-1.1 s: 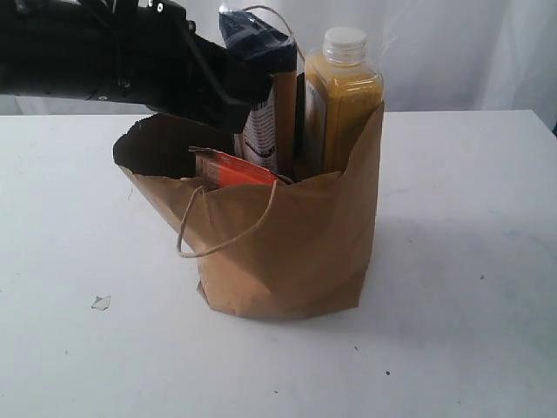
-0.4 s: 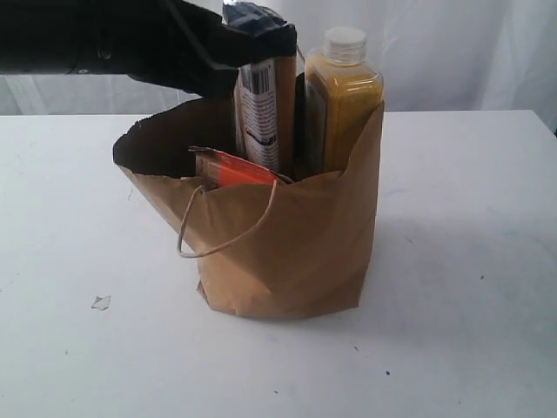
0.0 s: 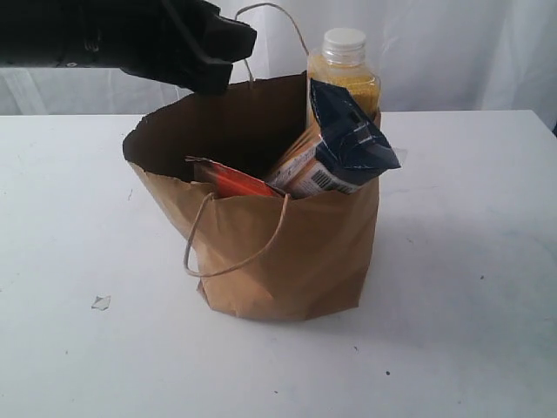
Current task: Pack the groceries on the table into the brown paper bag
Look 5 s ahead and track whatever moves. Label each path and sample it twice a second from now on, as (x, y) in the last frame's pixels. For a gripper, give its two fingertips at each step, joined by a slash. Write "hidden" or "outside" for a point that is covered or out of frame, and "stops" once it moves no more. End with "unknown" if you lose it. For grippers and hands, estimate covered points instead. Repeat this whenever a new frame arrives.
black robot gripper: (256, 37)/(231, 71) (199, 63)/(182, 83) (142, 89)/(132, 95) (114, 150)/(107, 152) (112, 180)/(104, 181) (54, 272)/(47, 270) (33, 352)/(26, 351) (27, 369)/(20, 367) (10, 359)/(5, 357) outside outside

